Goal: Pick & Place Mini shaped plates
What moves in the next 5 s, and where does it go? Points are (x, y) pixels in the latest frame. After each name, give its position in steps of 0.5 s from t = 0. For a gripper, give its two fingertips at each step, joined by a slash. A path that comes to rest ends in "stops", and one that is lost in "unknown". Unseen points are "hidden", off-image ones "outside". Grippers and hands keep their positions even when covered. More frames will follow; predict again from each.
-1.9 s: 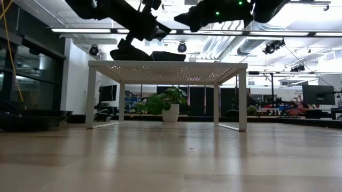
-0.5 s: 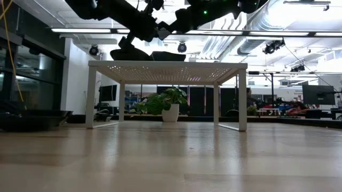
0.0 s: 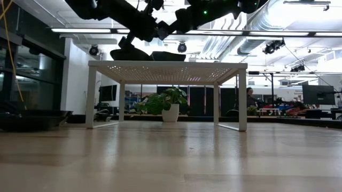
small black square plate: (164, 30) (164, 30) (164, 32) (165, 33) (179, 34) (193, 35) (197, 41) (198, 48) (200, 54) hidden hidden
robot's left gripper: (155, 35)/(154, 36) (155, 35)/(155, 36) (155, 35)/(155, 36) (157, 33)/(154, 38) (150, 33)/(146, 39) (136, 31)/(133, 37) (129, 38)/(127, 44) (130, 45)/(128, 50) (126, 50)/(123, 55) stops
robot's right gripper: (168, 28)/(169, 27) (169, 27)/(169, 27) (169, 28)/(169, 27) (169, 28)/(169, 28) (174, 33)/(174, 33) (195, 34)/(195, 34) (207, 31)/(207, 31) (204, 42)/(204, 42) (200, 54)/(200, 54) (199, 59)/(199, 59) (200, 60)/(200, 60)

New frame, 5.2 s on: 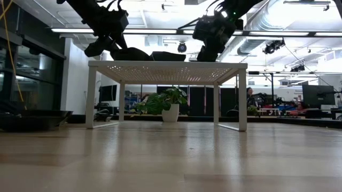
robot's left gripper: (126, 50)/(123, 55) (126, 50)/(123, 55) (126, 50)/(123, 55) (122, 53)/(119, 58) (108, 75)/(108, 77) (95, 97)/(98, 97) (86, 110)/(90, 110) (90, 110)/(95, 109) (89, 110)/(95, 109) (92, 115)/(97, 114) (92, 116)/(97, 115)
robot's right gripper: (200, 63)/(200, 63) (199, 64)/(199, 65) (201, 62)/(199, 65) (205, 35)/(203, 38) (215, 24)/(213, 26) (216, 25)/(215, 27) stops

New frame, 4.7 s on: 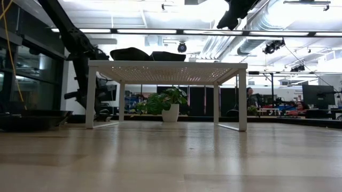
small black square plate: (102, 117) (102, 117) (102, 117) (102, 117) (102, 117) (102, 114) (102, 101) (109, 79) (132, 50) (148, 34) (163, 25)
robot's left gripper: (93, 115)/(98, 114) (91, 117)/(96, 117) (91, 117)/(97, 117) (92, 118)/(97, 118) (94, 118)/(95, 118) (95, 116)/(95, 116) (96, 96)/(96, 96) (103, 74)/(103, 74) (126, 49)/(126, 49) (137, 28)/(137, 28) (153, 22)/(153, 22)
robot's right gripper: (218, 25)/(216, 28) (218, 23)/(216, 26) (218, 23)/(216, 26) (218, 23)/(217, 26) (218, 24)/(217, 27) (219, 24)/(217, 27) (219, 24)/(217, 27) (219, 24)/(217, 27) (214, 30)/(212, 33) (193, 42)/(193, 43) (193, 24)/(194, 26)

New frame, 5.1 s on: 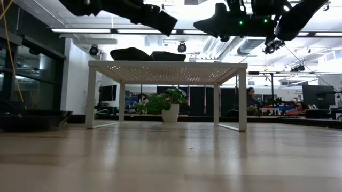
small black square plate: (166, 23) (176, 17) (179, 17) (181, 17) (182, 17) (182, 17) (183, 17) (183, 17) (183, 18) (183, 20) (183, 21)
robot's left gripper: (156, 20)/(156, 20) (165, 13)/(165, 13) (167, 14)/(167, 14) (169, 15)/(169, 15) (170, 14)/(170, 14) (170, 15)/(170, 15) (171, 15)/(171, 15) (171, 15)/(171, 15) (171, 15)/(171, 15) (173, 17)/(173, 17) (173, 18)/(174, 19)
robot's right gripper: (193, 24)/(195, 26) (192, 23)/(195, 27) (192, 21)/(195, 25) (193, 19)/(197, 22) (191, 17)/(195, 21) (188, 16)/(192, 19) (187, 17)/(189, 19) (187, 20)/(188, 21) (188, 22)/(188, 22) stops

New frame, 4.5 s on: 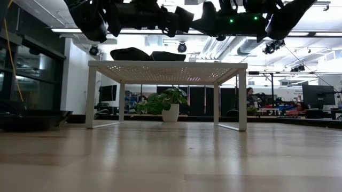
small black square plate: (183, 20) (183, 21) (183, 22) (186, 22) (196, 18) (201, 17) (204, 27) (203, 40) (202, 53) (199, 61) (199, 61)
robot's left gripper: (173, 17)/(173, 17) (173, 18)/(174, 19) (171, 19)/(176, 23) (166, 21)/(173, 27) (160, 5)/(167, 11) (152, 14)/(155, 20) (132, 19)/(136, 24) (130, 23)/(134, 28) (130, 26)/(134, 30) stops
robot's right gripper: (188, 23)/(188, 23) (188, 25)/(188, 25) (188, 25)/(188, 25) (190, 27)/(190, 27) (204, 23)/(204, 23) (208, 18)/(208, 18) (211, 28)/(211, 28) (208, 47)/(208, 47) (209, 53)/(209, 53) (208, 62)/(208, 62) (207, 61)/(208, 63)

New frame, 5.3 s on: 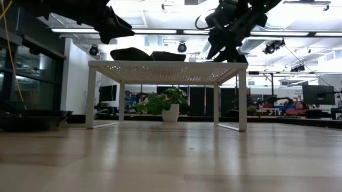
robot's left gripper: (130, 27)/(134, 32) (130, 28)/(133, 32) (117, 47)/(121, 52) (102, 79)/(106, 80) (81, 96)/(85, 95) (71, 113)/(76, 112) (71, 116)/(75, 115) (69, 116)/(71, 116) (66, 119)/(68, 118) (74, 118)/(74, 118) (78, 110)/(78, 110)
robot's right gripper: (206, 60)/(209, 65) (210, 61)/(213, 67) (216, 42)/(218, 48) (222, 40)/(223, 45) (224, 41)/(225, 46) (225, 40)/(225, 44) (225, 40)/(226, 45) stops

